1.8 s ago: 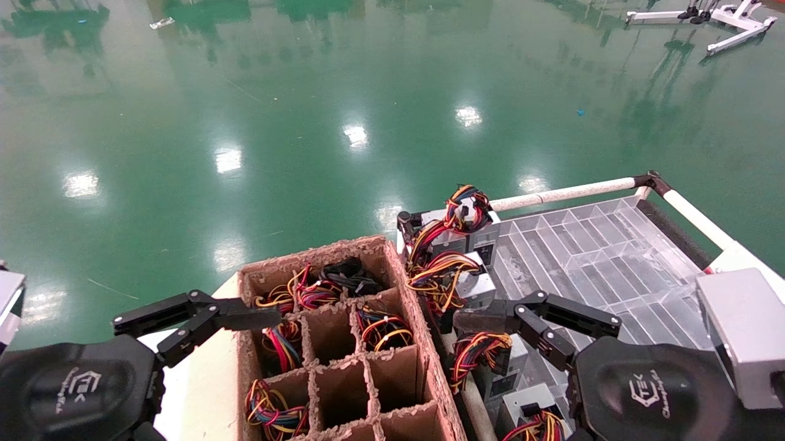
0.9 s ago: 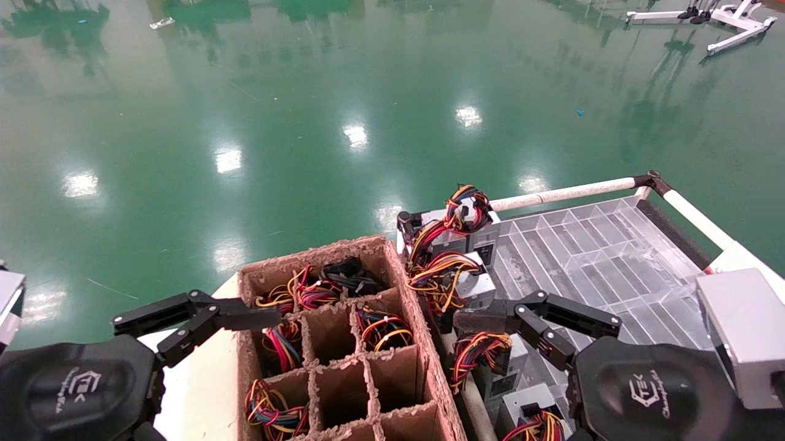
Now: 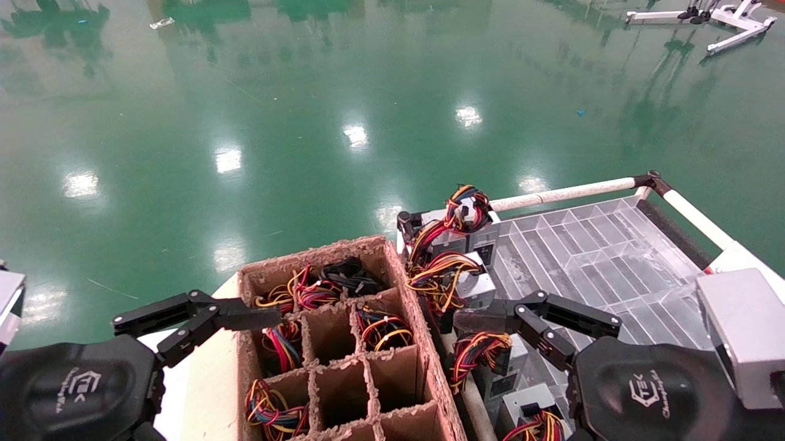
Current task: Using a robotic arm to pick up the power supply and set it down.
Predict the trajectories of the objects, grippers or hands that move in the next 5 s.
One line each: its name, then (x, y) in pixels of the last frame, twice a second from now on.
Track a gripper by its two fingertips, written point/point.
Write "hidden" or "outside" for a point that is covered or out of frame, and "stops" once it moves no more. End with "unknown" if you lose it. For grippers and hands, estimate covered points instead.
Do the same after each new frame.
robot's left gripper: outside/(278, 315) outside/(278, 315) outside/(279, 315) outside/(284, 321) (296, 411)/(296, 340) (302, 384)/(302, 362) (303, 376)/(303, 369) (303, 376)/(303, 369) (303, 376)/(303, 369) (303, 376)/(303, 369) (302, 388)/(301, 358)
robot's right gripper: outside/(463, 349) outside/(463, 349) outside/(463, 349) outside/(463, 349) outside/(464, 341) (420, 368)/(436, 304) (367, 337)/(384, 284) (349, 311)/(366, 267) (354, 305)/(368, 275) (363, 303)/(369, 290) (365, 293)/(367, 289)

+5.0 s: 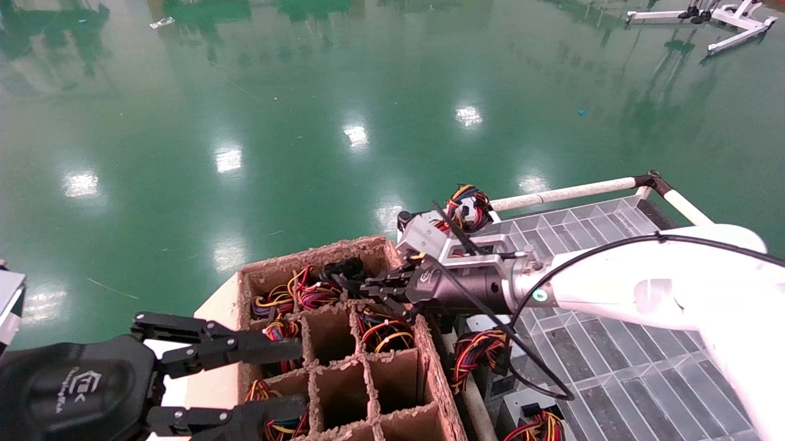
grey power supply with black cables: (367, 301) (367, 292) (368, 255) (409, 189) (493, 167) (554, 197) (537, 235) (507, 250) (500, 252) (507, 252) (498, 249)
robot's left gripper: (302, 388)/(301, 358) (294, 418)/(294, 336) outside/(283, 319) outside/(279, 315) stops
robot's right gripper: (365, 293)/(367, 289) (369, 263)/(371, 259) (376, 200)/(378, 197) (417, 73)/(420, 69) (530, 15)/(533, 11) (589, 78)/(592, 76) (559, 139)/(562, 137) (519, 168)/(521, 166) (511, 178)/(514, 177) (537, 168)/(539, 168) (517, 161)/(519, 161)

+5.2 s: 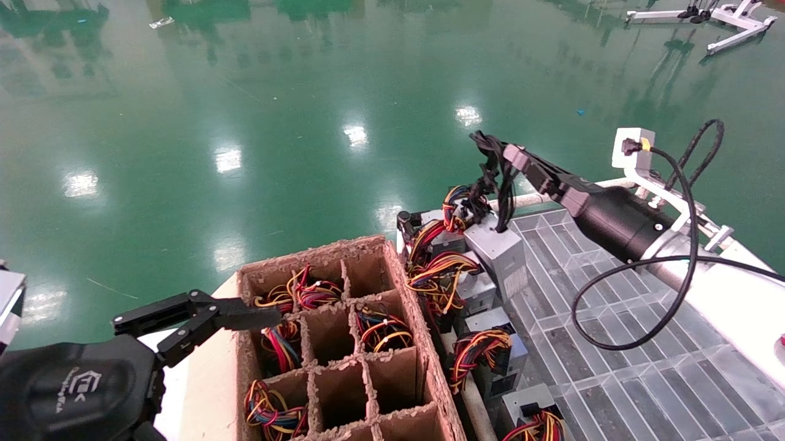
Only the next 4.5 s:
grey power supply with black cables: (494, 247) (491, 249) (488, 243) (503, 246) (507, 257) (504, 258) (501, 259) stops
robot's right gripper: (509, 157)/(512, 157) (503, 157)/(505, 158) (507, 149)/(508, 150) (539, 170)/(540, 172) (558, 185)/(559, 187) (552, 187)/(554, 190) (509, 189)/(517, 196) (506, 190)/(521, 202) (539, 176)/(556, 190) (552, 154)/(570, 160)

